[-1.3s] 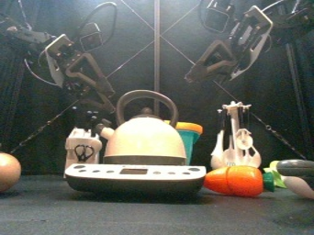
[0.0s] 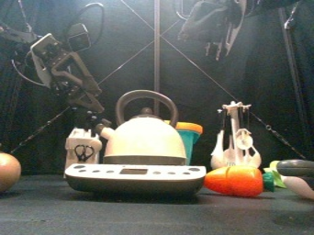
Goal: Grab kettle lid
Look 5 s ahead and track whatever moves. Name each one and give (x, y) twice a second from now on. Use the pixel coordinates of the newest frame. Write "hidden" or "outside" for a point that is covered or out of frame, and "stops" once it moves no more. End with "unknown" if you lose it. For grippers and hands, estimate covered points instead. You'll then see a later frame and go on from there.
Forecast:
white toy kettle with dark handle: (144, 134) (144, 134) (144, 134) (144, 134) (144, 134) (144, 134) (144, 134) (144, 134) (146, 135) (150, 136) (152, 137)
dark kettle lid with knob: (146, 114) (146, 114) (146, 114) (146, 114) (146, 114) (146, 114) (146, 114) (146, 114) (148, 115) (152, 116) (154, 117)
robot's left gripper: (92, 93) (91, 94) (91, 94) (91, 94) (91, 96) (87, 101) (89, 99) (89, 100) (87, 101) (92, 102) (105, 106)
robot's right gripper: (191, 32) (199, 48) (199, 47) (195, 39) (169, 60) (169, 83) (157, 84) (153, 85) (153, 93) (166, 102) (165, 102)

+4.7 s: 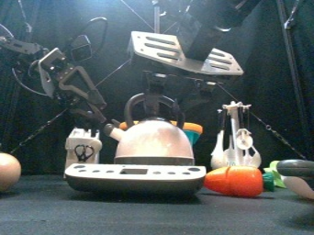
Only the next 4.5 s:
white toy kettle with dark handle: (153, 136) (151, 137) (150, 137) (150, 137) (150, 137) (151, 137) (150, 137) (149, 135) (149, 133) (149, 131)
dark kettle lid with knob: (155, 117) (153, 118) (152, 118) (152, 118) (152, 118) (152, 117) (152, 117) (151, 116) (151, 112) (150, 110)
robot's left gripper: (94, 105) (110, 111) (114, 110) (114, 107) (113, 107) (111, 109) (109, 109) (109, 110) (108, 110) (106, 112)
robot's right gripper: (167, 101) (163, 103) (161, 106) (158, 107) (157, 110) (158, 110) (158, 107) (157, 103) (155, 92) (158, 95)

